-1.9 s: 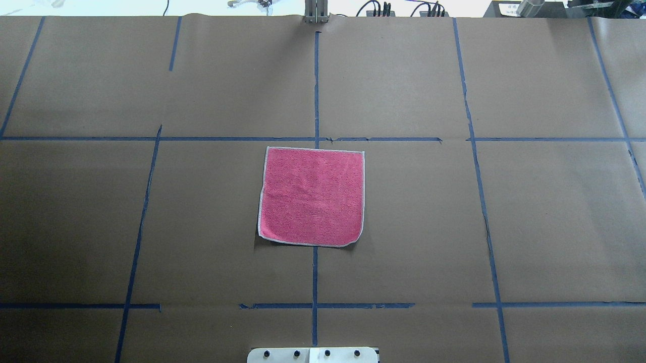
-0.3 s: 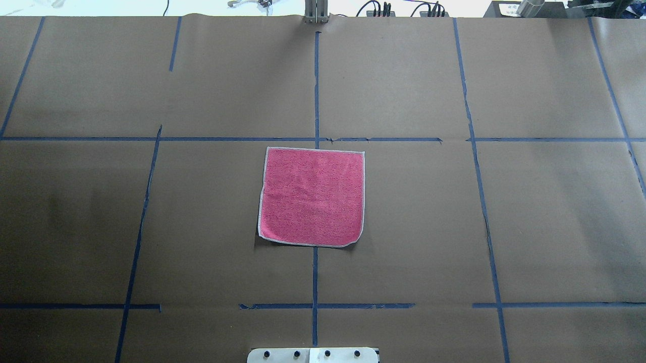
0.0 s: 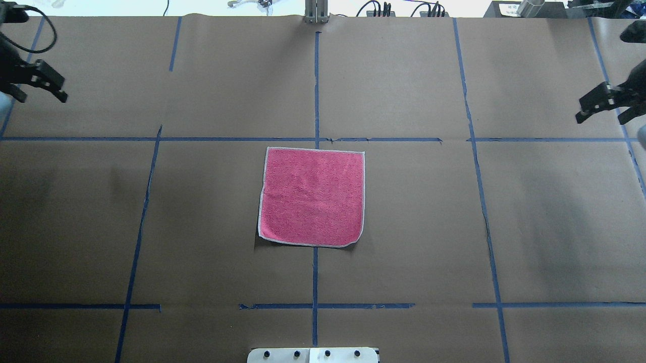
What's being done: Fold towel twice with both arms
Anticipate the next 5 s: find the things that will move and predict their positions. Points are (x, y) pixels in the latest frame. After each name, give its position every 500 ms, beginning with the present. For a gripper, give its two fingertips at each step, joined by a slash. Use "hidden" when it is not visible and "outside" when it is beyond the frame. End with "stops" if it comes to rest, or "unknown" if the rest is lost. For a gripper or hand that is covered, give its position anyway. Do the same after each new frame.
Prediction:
robot's left gripper: (27, 101)/(66, 101) (130, 130)/(169, 121) (195, 164)/(232, 146) (233, 198)/(266, 176) (240, 218)/(272, 193) (242, 230)/(273, 205) (243, 248)/(274, 224) (243, 257)/(275, 234) (250, 254)/(274, 237) (253, 249)/(274, 236) (254, 243)/(271, 232)
robot's right gripper: (577, 122)/(616, 123) (492, 134)/(533, 140) (431, 167)/(472, 180) (381, 194)/(420, 211) (361, 187)/(398, 205) (348, 186)/(383, 206) (346, 212)/(381, 231) (349, 222)/(383, 241) stops

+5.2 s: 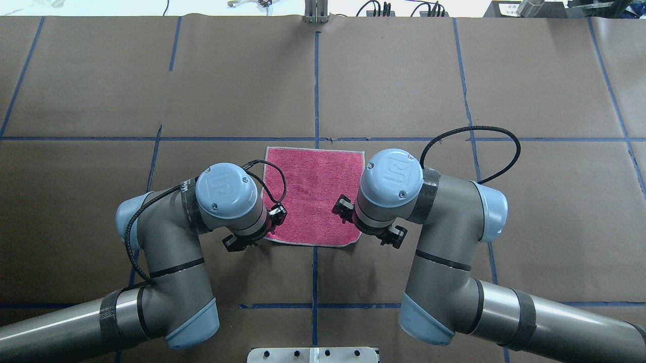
robot's left gripper: (254, 242)/(270, 231) (259, 239)/(265, 234) (263, 236)/(264, 236) stops
robot's right gripper: (347, 221)/(382, 240) (347, 221)/(382, 240) (348, 222)/(383, 241) (351, 233)/(385, 251) (348, 238)/(382, 257) (340, 233)/(373, 251) (341, 232)/(371, 249) (344, 235)/(363, 246) (348, 237)/(358, 243) (354, 238)/(355, 238) (355, 233)/(356, 233)

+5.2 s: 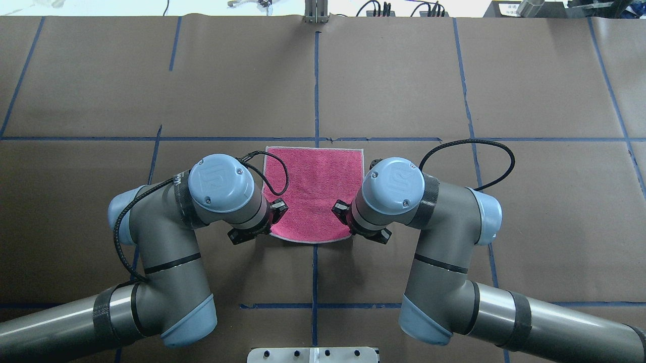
robot's left gripper: (266, 230)/(266, 230) (267, 223)/(268, 223) (261, 233)/(262, 232) (261, 233)/(262, 233) (259, 221)/(260, 220) (261, 212)/(261, 212) (264, 213)/(264, 213) (266, 210)/(266, 209) (272, 200)/(272, 199) (274, 197)/(274, 196) (272, 188)/(273, 187)
robot's right gripper: (354, 230)/(354, 231) (351, 227)/(352, 228) (353, 241)/(353, 242) (355, 234)/(355, 235) (363, 219)/(363, 219) (367, 215)/(367, 215) (362, 218)/(363, 218) (364, 214)/(365, 214) (367, 204)/(368, 204) (360, 198)/(360, 199) (361, 191)/(361, 192)

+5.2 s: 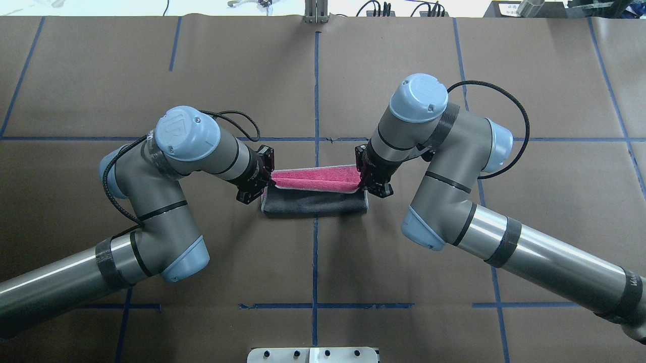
robot's left gripper: (271, 185)/(271, 184) (267, 181)/(267, 180) (267, 182)/(270, 174) (251, 176)/(264, 146) (228, 185)/(251, 153) (248, 213)/(275, 187) (254, 217)/(279, 193) (260, 213)/(277, 198) (262, 211)/(274, 199) (268, 204)/(269, 204) (273, 198)/(273, 198)
robot's right gripper: (362, 188)/(363, 189) (361, 184)/(362, 186) (354, 174)/(361, 188) (368, 133)/(384, 164) (409, 112)/(432, 144) (428, 115)/(454, 145) stops

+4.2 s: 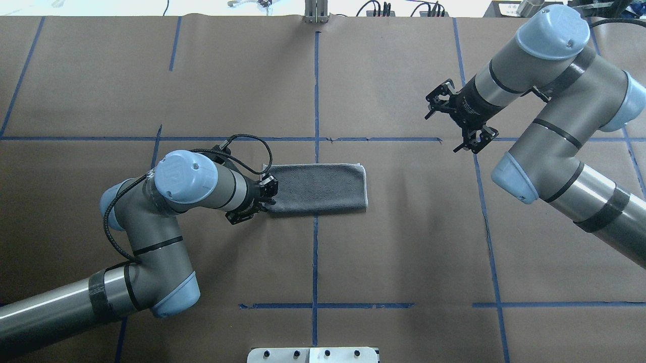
pink and grey towel: (314, 189) (318, 188) (322, 188) (328, 188) (334, 188) (340, 188) stops
robot's left gripper: (264, 209)/(272, 201) (269, 202)/(269, 202) (279, 194)/(279, 194) (294, 190)/(294, 190) (322, 193)/(323, 193) (351, 196)/(352, 196) (364, 193)/(365, 194) (364, 188)/(374, 190) (351, 172)/(388, 181) (265, 150)/(308, 162) (138, 111)/(182, 123)
robot's right gripper: (429, 119)/(455, 149) (429, 119)/(455, 149) (430, 118)/(456, 148) (433, 115)/(458, 145) (437, 115)/(462, 146) (441, 118)/(467, 148) (444, 120)/(470, 151) (445, 118)/(471, 149) (451, 108)/(476, 139) (459, 95)/(488, 125) (518, 88)/(554, 110)

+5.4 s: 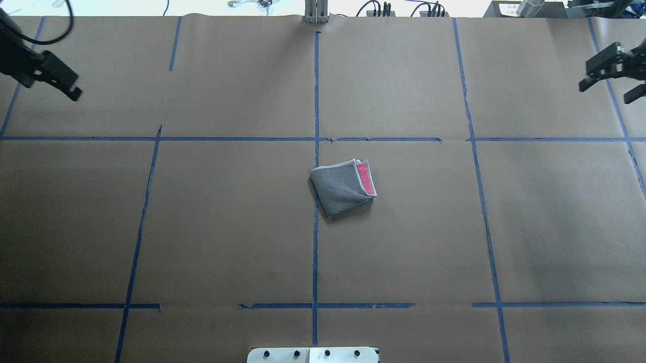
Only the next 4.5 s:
robot's left gripper: (33, 85)/(76, 97) outside outside outside outside outside outside outside outside outside
robot's right gripper: (582, 89)/(623, 100) outside outside outside outside outside outside outside outside outside

